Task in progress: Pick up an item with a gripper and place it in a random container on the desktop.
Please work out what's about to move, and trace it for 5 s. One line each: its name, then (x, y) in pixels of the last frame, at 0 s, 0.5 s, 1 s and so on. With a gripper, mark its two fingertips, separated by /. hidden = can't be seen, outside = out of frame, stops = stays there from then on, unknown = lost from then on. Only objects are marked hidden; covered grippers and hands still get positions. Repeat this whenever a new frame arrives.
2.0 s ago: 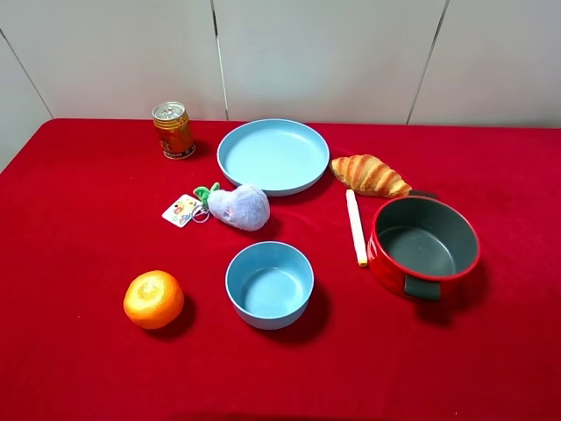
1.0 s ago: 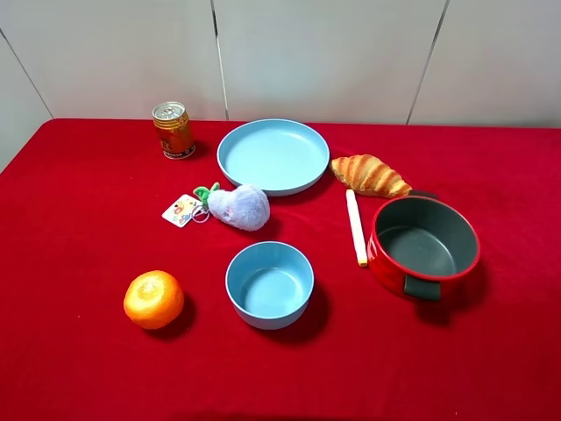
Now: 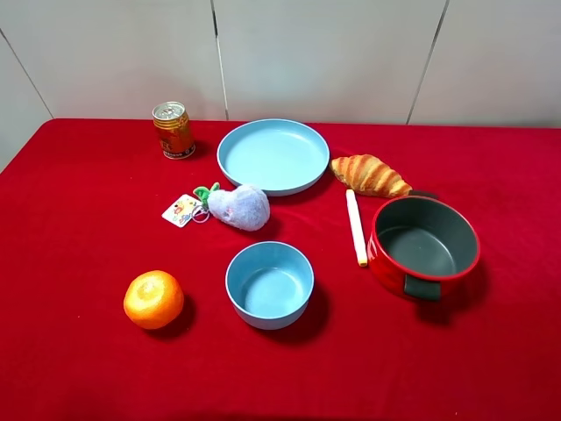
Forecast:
black robot gripper: outside (14, 298)/(0, 286) (63, 315)/(18, 268) (89, 331)/(43, 280) (122, 340)/(78, 289) (147, 338)/(105, 286) (167, 332)/(126, 282) (174, 323)/(133, 276) (176, 315)/(138, 276) (171, 314)/(139, 281) (169, 312)/(135, 279)

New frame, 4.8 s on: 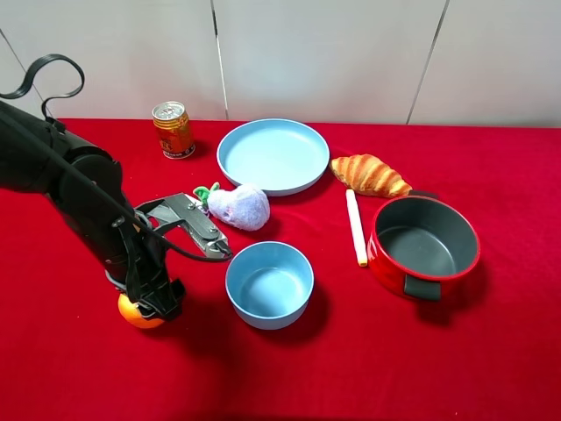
orange: (148, 299) (140, 292) (132, 276) (139, 246) (159, 234) (190, 247) (224, 255) (253, 262) (263, 263) (272, 264) (268, 277)
black robot gripper: (170, 315)/(138, 282) (167, 307)/(130, 274) (164, 292)/(124, 258) (175, 260)/(131, 228) (197, 247)/(151, 215) (226, 262)/(181, 228) (256, 272)/(215, 236) (282, 281)/(244, 243) (291, 282)/(253, 245) (300, 282)/(263, 246) (307, 288)/(259, 242)

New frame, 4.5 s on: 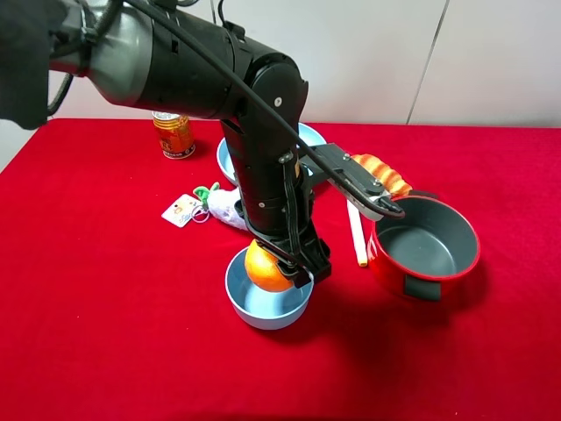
orange: (273, 264) (268, 278) (264, 289) stops
black robot gripper: (301, 282)/(263, 246) (307, 288)/(259, 241) (313, 287)/(256, 232) (295, 260)/(237, 204) (247, 235)/(184, 177) (168, 232)/(94, 164) outside outside outside outside outside

